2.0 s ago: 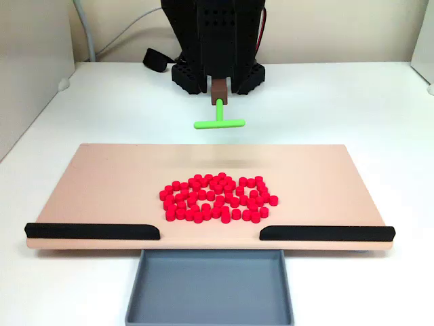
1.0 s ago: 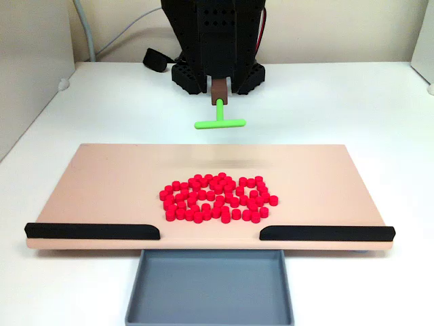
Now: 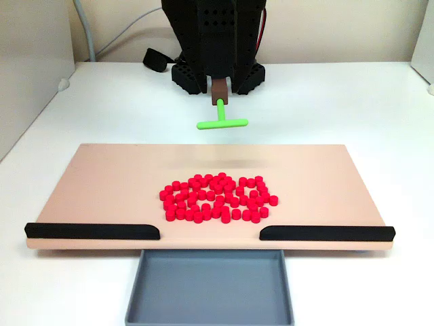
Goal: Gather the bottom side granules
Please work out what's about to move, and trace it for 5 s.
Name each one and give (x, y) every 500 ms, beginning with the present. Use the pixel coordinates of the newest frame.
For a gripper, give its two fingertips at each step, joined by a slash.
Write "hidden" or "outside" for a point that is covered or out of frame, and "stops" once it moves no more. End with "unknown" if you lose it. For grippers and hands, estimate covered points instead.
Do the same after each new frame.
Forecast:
green T-shaped tool with brown handle: (221, 106) (215, 98) (209, 90) (213, 100) (211, 118) (217, 125) (221, 130) (218, 140) (217, 147) (216, 150) (216, 151)
black robot gripper: (207, 92)/(233, 92) (200, 85)/(227, 86) (194, 78)/(221, 79) (202, 89)/(227, 89) (203, 106)/(226, 107) (207, 112)/(229, 113) (208, 118)/(231, 117) (206, 127)/(228, 127) (205, 134)/(227, 133) stops

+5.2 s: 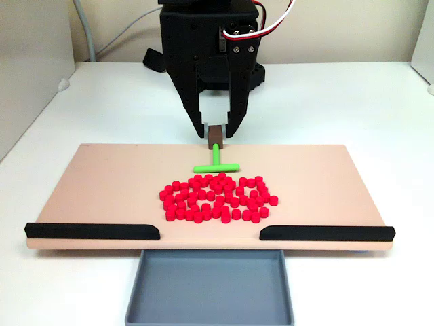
green T-shaped tool with brown handle: (216, 151) (216, 152) (216, 153) (216, 155) (216, 158) (216, 161) (216, 165) (216, 166) (218, 149) (220, 128) (222, 106)
black robot gripper: (204, 137)/(227, 137) (204, 139)/(227, 139) (204, 140)/(227, 140) (204, 142)/(227, 142) (205, 145)/(227, 145) (205, 148)/(227, 148) (205, 152)/(228, 152) (205, 153)/(228, 153) (207, 137)/(230, 137) (209, 116)/(234, 116) (211, 96)/(237, 96)

